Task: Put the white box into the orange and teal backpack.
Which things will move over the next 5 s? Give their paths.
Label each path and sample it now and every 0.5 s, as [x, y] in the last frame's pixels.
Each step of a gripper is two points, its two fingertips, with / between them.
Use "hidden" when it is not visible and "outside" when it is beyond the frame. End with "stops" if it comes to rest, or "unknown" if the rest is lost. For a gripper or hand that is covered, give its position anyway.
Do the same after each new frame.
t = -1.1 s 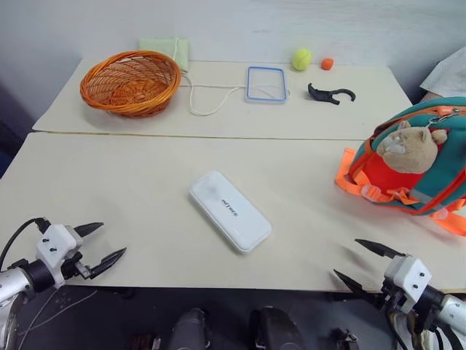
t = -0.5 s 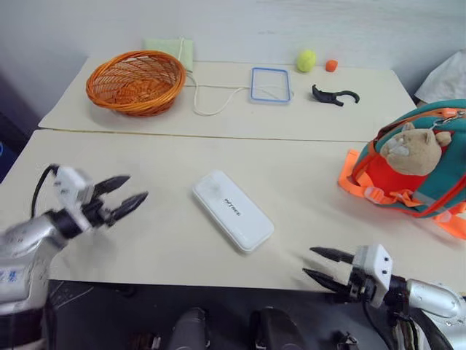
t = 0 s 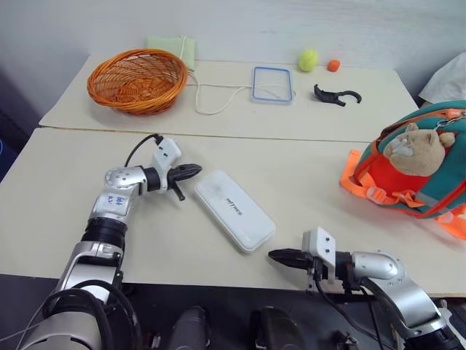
white box: [232, 211] [240, 214] [253, 223] [258, 228] [257, 229] [249, 232] [243, 233] [240, 229] [234, 216] [192, 182] [148, 149]
orange and teal backpack: [421, 160] [421, 160] [421, 160] [421, 160] [421, 160] [421, 160] [421, 160] [421, 160] [417, 158] [371, 156] [312, 156]
beige plush zipper charm: [417, 152] [417, 152] [421, 154] [420, 154] [415, 153] [411, 151] [416, 153] [414, 152] [399, 142] [332, 141] [262, 153]
left gripper: [201, 167]/[202, 169] [202, 186]/[202, 189] [194, 209]/[195, 210] [184, 222]/[187, 219] [210, 229]/[220, 220] [231, 232]/[240, 224] [222, 238]/[230, 233] [217, 241]/[224, 236] [212, 231]/[219, 225] [177, 201]/[181, 195] [141, 175]/[142, 168]
right gripper: [269, 252]/[268, 254] [277, 241]/[276, 243] [304, 223]/[304, 225] [313, 218]/[313, 220] [303, 218]/[302, 221] [307, 221]/[304, 225] [385, 241]/[364, 254] [445, 241]/[415, 252] [392, 188]/[380, 190] [336, 189]/[328, 190] [287, 197]/[281, 201]

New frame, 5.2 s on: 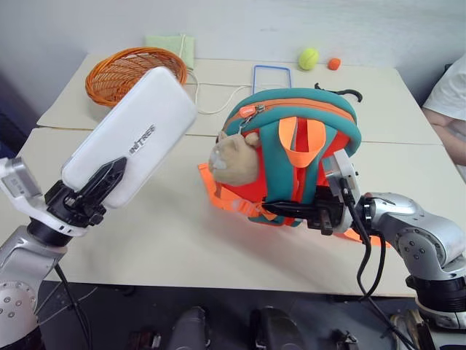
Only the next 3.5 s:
white box: [130, 136] [204, 154] hidden hidden hidden hidden hidden hidden
orange and teal backpack: [288, 155] [290, 155] [294, 149] [288, 145] [282, 142] [277, 147] [269, 141] [272, 146]
beige plush zipper charm: [234, 158] [232, 167] [234, 153] [221, 145] [210, 137] [200, 134] [179, 161] [179, 176]
left gripper: [127, 164]/[126, 157] [189, 171]/[193, 171] [267, 128]/[269, 137] [219, 133]/[220, 159] [185, 131]/[190, 170] [194, 117]/[210, 142] [177, 151]/[184, 163] [164, 170]/[178, 190]
right gripper: [268, 200]/[262, 206] [266, 198]/[260, 203] [264, 192]/[258, 197] [261, 184]/[255, 188] [257, 180]/[251, 183] [252, 188]/[246, 192] [250, 180]/[244, 183] [286, 180]/[268, 196]

